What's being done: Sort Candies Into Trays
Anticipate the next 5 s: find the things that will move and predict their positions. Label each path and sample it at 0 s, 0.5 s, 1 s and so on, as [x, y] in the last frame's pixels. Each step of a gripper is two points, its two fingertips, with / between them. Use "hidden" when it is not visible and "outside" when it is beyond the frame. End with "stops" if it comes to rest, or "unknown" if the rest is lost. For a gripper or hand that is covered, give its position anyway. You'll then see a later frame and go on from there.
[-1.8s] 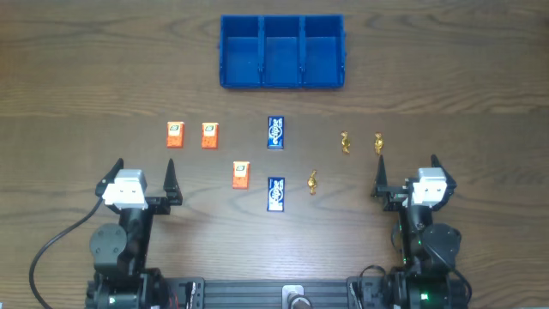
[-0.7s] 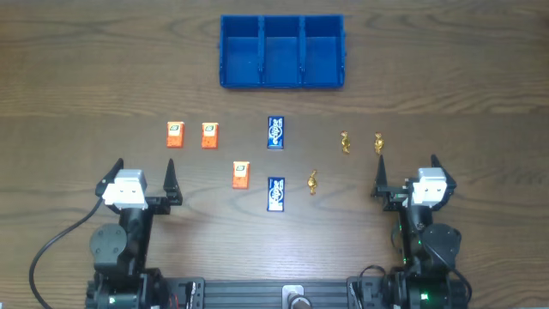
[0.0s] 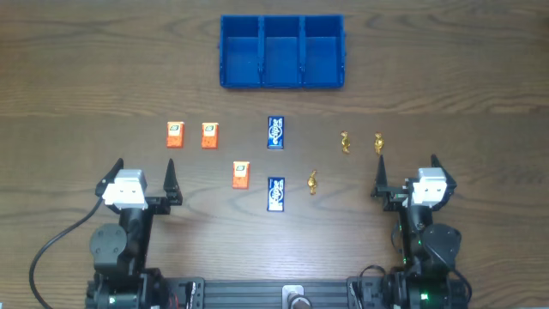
robot's left gripper: [123, 160]/[170, 161] [123, 160]/[170, 161] [124, 159]/[170, 161] [97, 170]/[153, 172] [122, 118]/[170, 122] [150, 136]/[189, 138] [153, 139]/[187, 141] [156, 136]/[182, 137] [164, 135]/[180, 135] [176, 123]/[189, 124] [208, 11]/[224, 11]

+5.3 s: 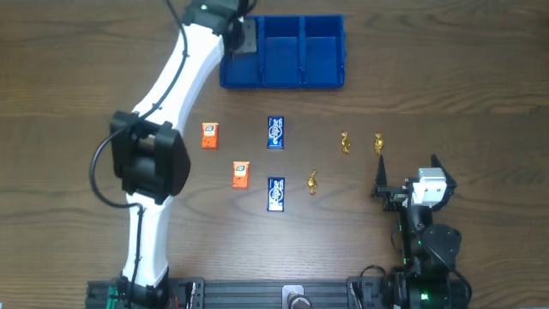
orange Tic Tac box: [209, 136] [209, 136] hidden hidden hidden hidden hidden [243, 70] stops
robot's left gripper: [229, 43]/[243, 43] [211, 40]/[252, 39] [179, 124]/[221, 121] [190, 142]/[225, 139] [202, 140]/[219, 140] [212, 124]/[225, 124] [232, 32]/[247, 31] [220, 48]/[250, 47] [226, 86]/[276, 87] [215, 180]/[254, 178] [223, 182]/[256, 180]

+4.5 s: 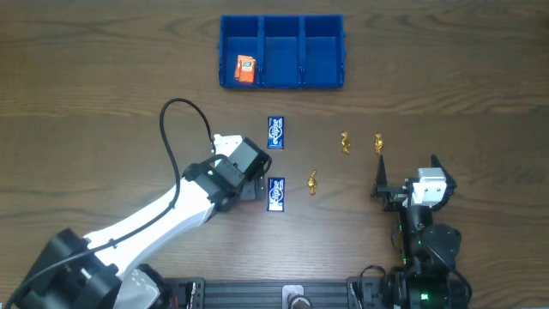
robot's left gripper: [215, 180]/[254, 178] [223, 182]/[256, 180] [234, 180]/[247, 179] [228, 50]/[246, 48] [230, 53]/[244, 52] [221, 48]/[256, 45] [279, 101]/[327, 106] [174, 125]/[217, 118] [110, 165]/[155, 158] [132, 157]/[178, 162] [131, 157]/[179, 163]

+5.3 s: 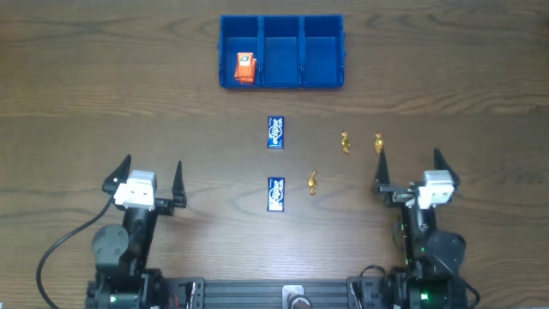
blue Eclipse mint tin: [275, 194] [275, 194] [275, 194] [276, 191] [278, 185] [280, 180] hidden hidden [273, 64] stops
robot's right gripper: [384, 151]/[434, 148] [349, 142]/[390, 129] [269, 170]/[310, 167] [259, 203]/[298, 202] [272, 200]/[288, 201] [273, 145]/[285, 145] [283, 32]/[295, 33] [270, 43]/[302, 44] [254, 107]/[290, 105] [266, 138]/[290, 138] [273, 133]/[283, 134]

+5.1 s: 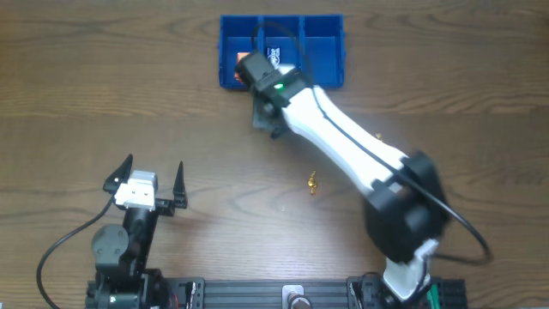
gold-wrapped candy: [312, 182] [312, 182] [312, 182] [312, 182] hidden hidden hidden hidden hidden [317, 69] [309, 74]
robot's right gripper: [274, 115]/[285, 116] [286, 27]/[298, 28] [274, 40]/[300, 40] [291, 67]/[332, 65] [300, 187]/[333, 187] [302, 183]/[332, 185] [308, 181]/[322, 182] [313, 173]/[319, 173] [341, 22]/[347, 23] [322, 33]/[338, 35] [331, 90]/[356, 91]

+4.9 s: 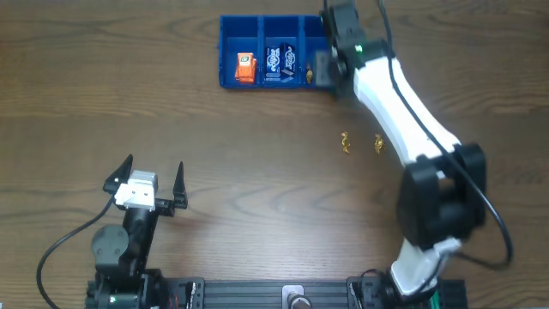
gold-wrapped candy: [345, 142] hidden hidden hidden hidden hidden [331, 74] stops
robot's right gripper: [324, 72]/[349, 73] [335, 144]/[359, 146] [338, 140]/[358, 142] [346, 140]/[352, 140] [336, 112]/[342, 113] [326, 27]/[337, 26] [333, 49]/[362, 48] [368, 131]/[397, 134] [370, 137]/[395, 141] [370, 140]/[393, 144] [375, 143]/[386, 145]

